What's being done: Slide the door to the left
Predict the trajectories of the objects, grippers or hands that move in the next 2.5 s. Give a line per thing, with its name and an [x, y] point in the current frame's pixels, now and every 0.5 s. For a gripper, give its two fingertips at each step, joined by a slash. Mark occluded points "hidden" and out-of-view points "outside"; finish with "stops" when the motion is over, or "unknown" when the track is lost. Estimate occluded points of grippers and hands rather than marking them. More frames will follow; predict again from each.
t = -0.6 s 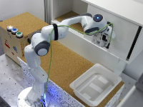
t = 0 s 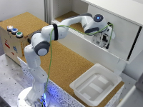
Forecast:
white sliding cabinet door: [110, 32] [108, 31] [105, 30] [103, 28] [99, 27] [96, 25]
gripper: [107, 36]/[104, 34] [106, 36]/[104, 34] [103, 34]/[101, 33] [100, 32]/[97, 31] [96, 30]/[94, 29] [93, 29]/[91, 28]

